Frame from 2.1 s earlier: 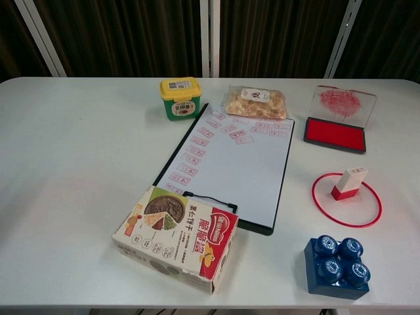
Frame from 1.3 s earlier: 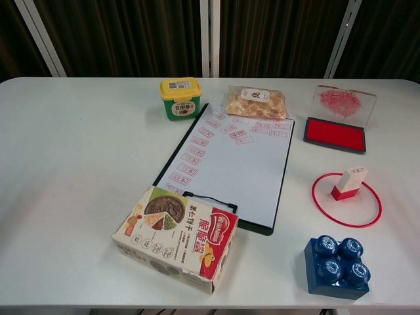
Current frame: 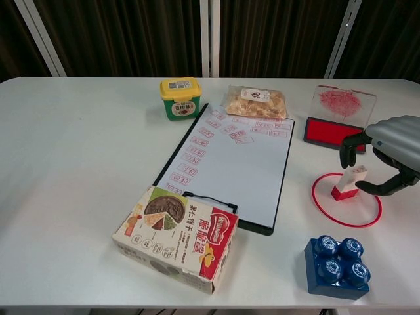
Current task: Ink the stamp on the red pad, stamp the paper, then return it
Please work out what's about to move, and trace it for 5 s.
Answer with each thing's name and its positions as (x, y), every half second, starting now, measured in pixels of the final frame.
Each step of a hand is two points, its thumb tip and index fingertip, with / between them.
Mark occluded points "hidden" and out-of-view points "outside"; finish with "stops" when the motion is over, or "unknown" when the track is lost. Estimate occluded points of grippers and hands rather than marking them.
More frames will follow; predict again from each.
white and red stamp: (349, 183) (348, 182) (348, 160) (361, 120) (355, 116) (346, 123) (344, 126) (343, 122) (328, 110) (300, 107) (282, 121)
right robot hand: (356, 184)/(345, 167) (353, 180)/(346, 169) (354, 158)/(350, 147) (365, 116)/(362, 105) (356, 111)/(355, 101) (346, 119)/(345, 109) (343, 123)/(343, 112) (343, 119)/(342, 108) (329, 106)/(328, 95) (301, 103)/(301, 91) (282, 116)/(283, 104)

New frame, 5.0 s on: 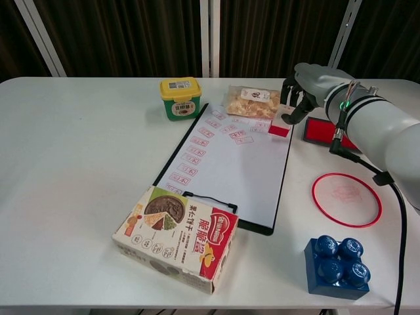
white and red stamp: (282, 121) (277, 123) (276, 126) (275, 129) (274, 130) (275, 130) (285, 118) (312, 109) (349, 162) (355, 177) (354, 181)
right robot hand: (282, 116)/(283, 104) (277, 119)/(278, 107) (276, 122)/(277, 110) (274, 125)/(275, 113) (273, 129)/(274, 115) (273, 131)/(274, 116) (284, 119)/(285, 103) (313, 109)/(314, 92) (352, 164)/(346, 151) (358, 179)/(351, 166) (357, 183)/(350, 170)

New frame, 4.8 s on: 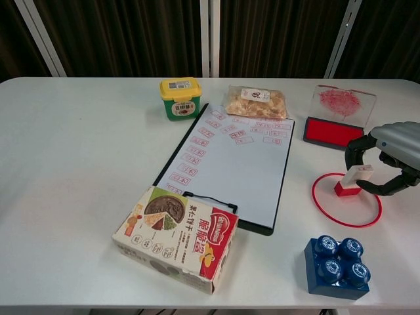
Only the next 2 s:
right robot hand: (357, 182)/(350, 170) (358, 184)/(350, 171) (359, 180)/(341, 163) outside outside

